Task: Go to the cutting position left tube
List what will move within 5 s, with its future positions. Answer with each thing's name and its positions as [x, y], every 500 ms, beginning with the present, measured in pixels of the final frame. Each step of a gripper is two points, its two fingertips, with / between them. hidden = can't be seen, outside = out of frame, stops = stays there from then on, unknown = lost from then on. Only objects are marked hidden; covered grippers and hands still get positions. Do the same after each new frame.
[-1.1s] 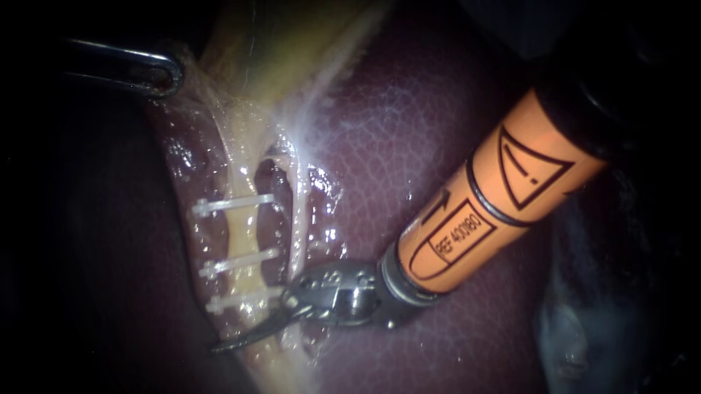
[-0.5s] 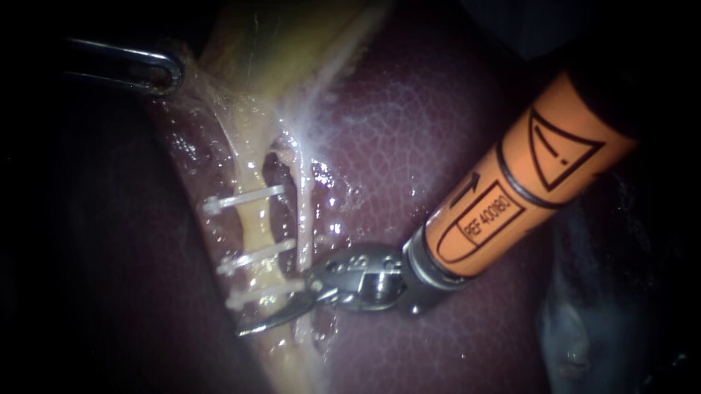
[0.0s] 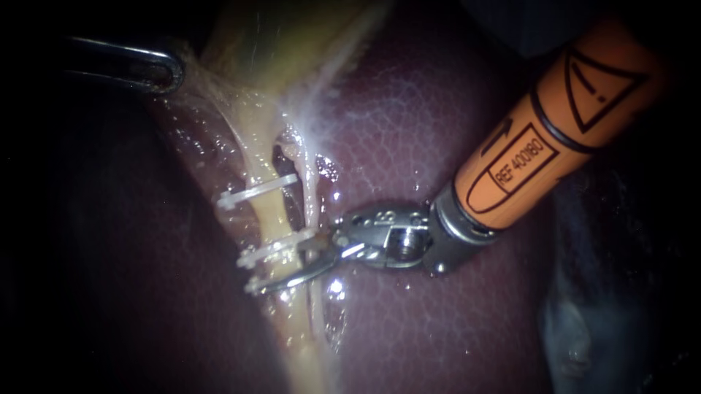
yellow tube: [280, 247] [277, 243] [285, 244] [293, 245] [297, 244] [301, 243] [297, 245] [274, 256] [273, 257] [273, 257] [266, 258]
white plastic clip: [259, 190] [255, 183] [261, 184] [267, 186] [272, 184] [275, 181] [272, 183] [252, 199] [251, 200] [251, 200] [245, 201]
white plastic clip: [277, 247] [271, 241] [279, 242] [287, 243] [291, 242] [294, 240] [290, 242] [267, 256] [266, 257] [266, 257] [259, 260]
white plastic clip: [284, 278] [279, 277] [288, 279] [296, 281] [301, 280] [304, 278] [301, 280] [276, 292] stops
right gripper: [251, 292]/[263, 256] [244, 274]/[257, 241] [258, 276]/[267, 239] [272, 278]/[277, 238] [281, 275]/[284, 234] [290, 271]/[290, 230] [302, 267]/[297, 223] [310, 264]/[295, 211] [303, 266]/[288, 215] [282, 264]/[271, 219] [253, 263]/[244, 221]

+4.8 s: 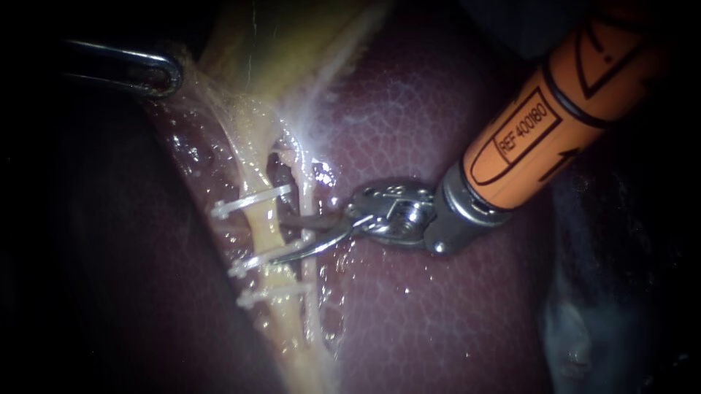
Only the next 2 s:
yellow tube: [273, 257] [255, 260] [241, 263] stops
white plastic clip: [251, 200] [237, 203] [225, 205] stops
white plastic clip: [266, 257] [248, 263] [234, 268] stops
white plastic clip: [276, 293] [263, 296] [253, 298] stops
right gripper: [267, 262]/[261, 220] [231, 264]/[219, 222] [199, 266]/[183, 224] [189, 268]/[170, 225] [178, 270]/[158, 227]

